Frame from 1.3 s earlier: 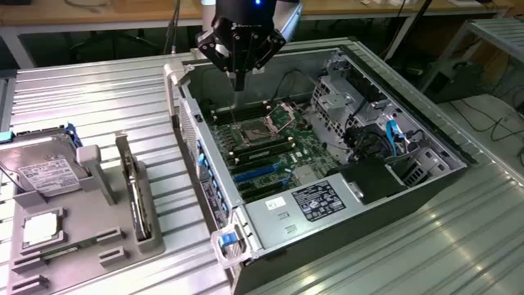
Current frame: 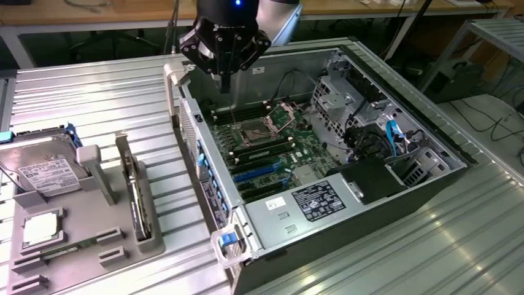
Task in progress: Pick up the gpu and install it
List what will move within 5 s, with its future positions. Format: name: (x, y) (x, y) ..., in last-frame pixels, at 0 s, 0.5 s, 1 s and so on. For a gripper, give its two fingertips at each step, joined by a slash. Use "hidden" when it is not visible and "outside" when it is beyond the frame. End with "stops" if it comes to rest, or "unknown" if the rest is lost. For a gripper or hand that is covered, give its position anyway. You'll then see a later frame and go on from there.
gripper: (225, 89)/(224, 89) (220, 90)/(219, 90) (216, 91)/(216, 91) (213, 91)/(213, 91) (209, 92)/(209, 92) (205, 93)/(205, 93) (201, 94)/(200, 94) (197, 95)/(196, 95) (193, 96)/(192, 96) (188, 97)/(188, 97) (184, 98)/(183, 98)

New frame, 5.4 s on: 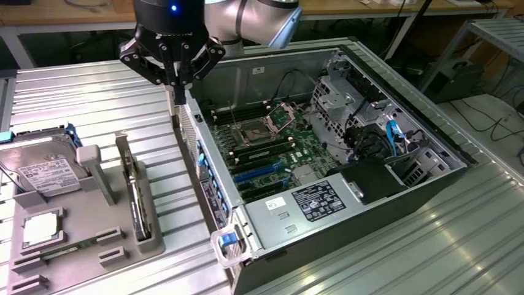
gripper: (181, 100)/(180, 100) (179, 104)/(179, 104) (174, 107)/(173, 107) (168, 109)/(167, 109) (163, 110)/(162, 110) (158, 111)/(158, 111) (154, 112)/(153, 112) (150, 113)/(149, 113) (145, 114)/(145, 114) (140, 116)/(140, 116) (135, 118)/(135, 118)

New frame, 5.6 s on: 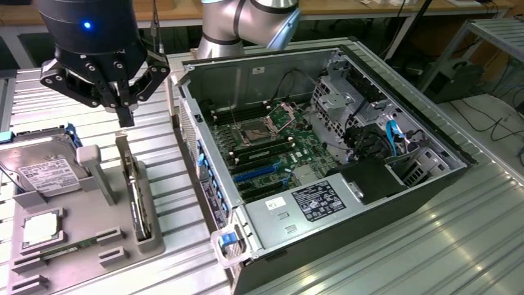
gripper: (128, 122)/(128, 122) (124, 124)/(123, 124) (121, 127)/(120, 127) (118, 130)/(118, 130) (113, 133)/(113, 133) (109, 135)/(109, 135) (109, 135)/(109, 135) (109, 135)/(109, 135) (112, 134)/(106, 135) (122, 132)/(96, 137) (130, 129)/(85, 137)

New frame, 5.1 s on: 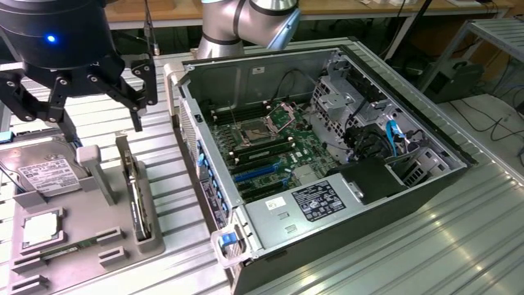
gripper: (133, 128)/(81, 136) (139, 125)/(72, 135) (140, 124)/(71, 135) (139, 124)/(71, 135) (139, 123)/(70, 134) (138, 123)/(70, 133) (138, 123)/(70, 133) (138, 123)/(70, 133) (138, 122)/(70, 133) (138, 125)/(70, 135) (137, 130)/(68, 140)

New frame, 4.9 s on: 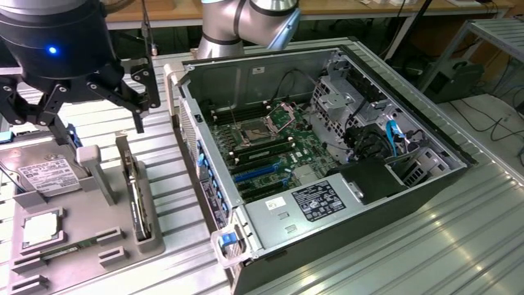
gripper: (137, 129)/(68, 139) (140, 134)/(71, 144) (145, 134)/(78, 145) (145, 135)/(78, 148) (145, 135)/(78, 148) (145, 135)/(78, 148) (145, 135)/(78, 148) (146, 141)/(80, 154) (148, 145)/(81, 159) (149, 148)/(82, 163) (151, 148)/(79, 163)

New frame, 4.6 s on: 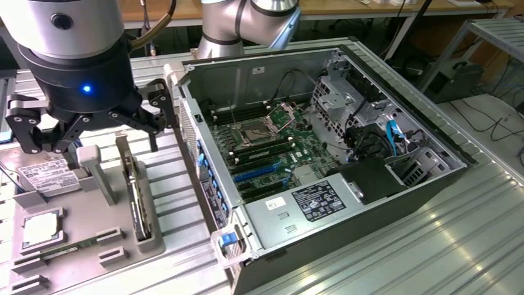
gripper: (150, 148)/(80, 163) (151, 148)/(79, 163) (148, 151)/(82, 165) (143, 155)/(87, 166) (144, 158)/(90, 170) (147, 158)/(94, 171) (147, 160)/(95, 176) (147, 162)/(97, 180) (148, 165)/(99, 182) (149, 168)/(100, 186) (150, 172)/(102, 188)

